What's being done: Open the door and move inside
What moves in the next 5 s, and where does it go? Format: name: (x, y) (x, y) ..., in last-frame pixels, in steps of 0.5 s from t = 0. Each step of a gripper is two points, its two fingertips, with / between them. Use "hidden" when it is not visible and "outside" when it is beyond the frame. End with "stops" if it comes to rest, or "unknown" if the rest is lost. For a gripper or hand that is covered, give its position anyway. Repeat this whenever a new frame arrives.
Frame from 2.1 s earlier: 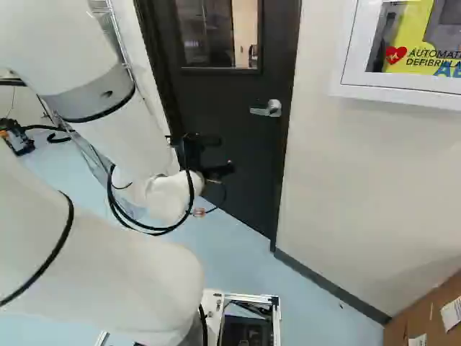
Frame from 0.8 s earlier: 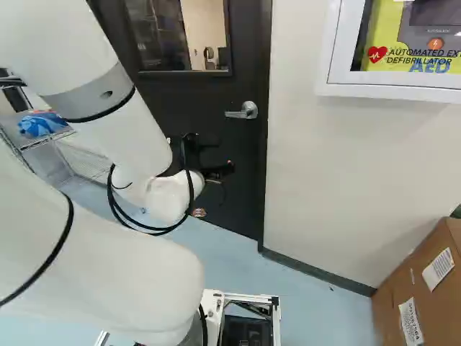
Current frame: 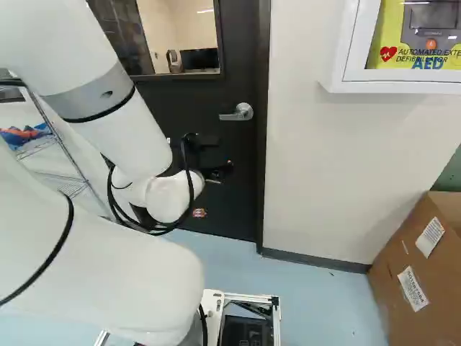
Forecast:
black robot gripper: (230, 164)/(233, 169) (230, 164)/(233, 169) (229, 163)/(232, 168) (229, 156)/(232, 161) (229, 147)/(232, 152) (229, 137)/(232, 142) (228, 127)/(232, 132) (229, 115)/(233, 120) (232, 106)/(235, 111) (234, 100)/(237, 104) (236, 104)/(239, 108)

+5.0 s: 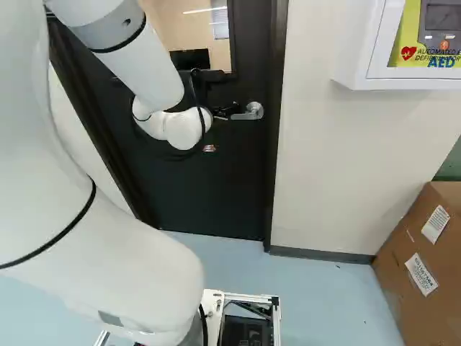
black robot gripper: (236, 104)/(239, 108) (236, 112)/(239, 116) (237, 120)/(239, 124) (237, 128)/(240, 132) (236, 132)/(239, 137) (235, 130)/(238, 135) (235, 122)/(238, 127) (237, 112)/(240, 117) (239, 104)/(242, 108) (243, 100)/(246, 105) (245, 106)/(248, 110)

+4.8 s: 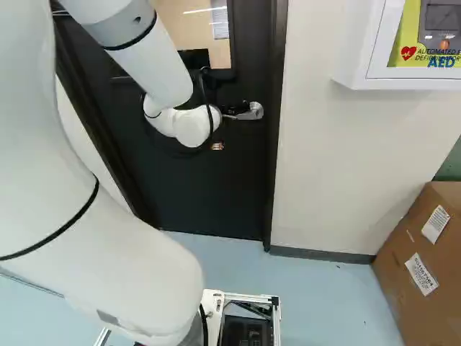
black robot gripper: (245, 102)/(248, 107) (246, 110)/(249, 115) (246, 119)/(249, 123) (246, 126)/(249, 130) (249, 129)/(252, 133) (255, 129)/(256, 132) (257, 125)/(258, 129) (257, 122)/(259, 125) (257, 119)/(258, 123) (255, 118)/(257, 122) (249, 119)/(251, 123)

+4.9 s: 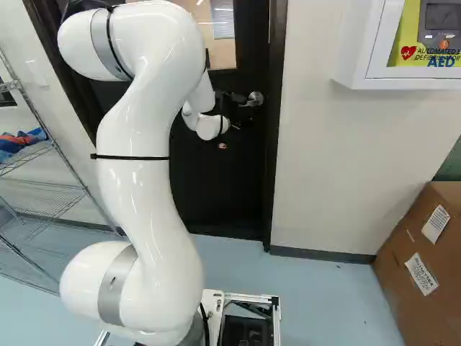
black robot gripper: (251, 119)/(253, 123) (240, 119)/(242, 123) (230, 118)/(232, 122) (223, 116)/(225, 120) (218, 114)/(220, 118) (215, 113)/(217, 117) (212, 115)/(214, 118) (210, 117)/(212, 120) (210, 120)/(212, 123) (210, 123)/(212, 126) (211, 127)/(213, 130)

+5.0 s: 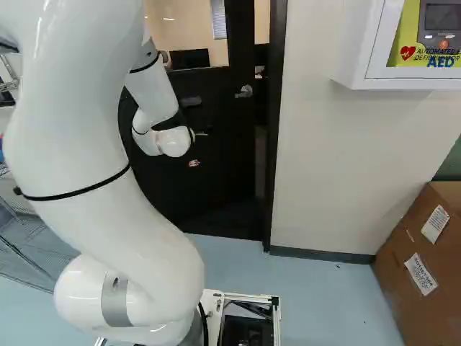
black door with window and lever handle: (182, 98) (182, 98) (182, 98) (181, 98) (182, 98) (192, 99) (204, 100) (216, 101) (217, 102) (217, 104) (219, 107)

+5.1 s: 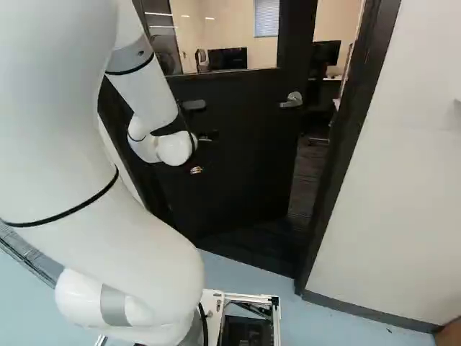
black door with window and lever handle: (219, 107) (221, 109) (221, 110) (221, 110) (221, 110) (221, 110) (220, 108) (215, 106) (209, 104) (204, 103) (201, 102)
black robot gripper: (215, 130)/(217, 135) (215, 130)/(217, 135) (216, 131)/(218, 135) (220, 133)/(221, 137) (224, 135)/(225, 138) (228, 135)/(227, 139) (231, 137)/(230, 141) (230, 136)/(229, 140) (226, 134)/(225, 138) (223, 132)/(222, 135) (220, 130)/(220, 135)

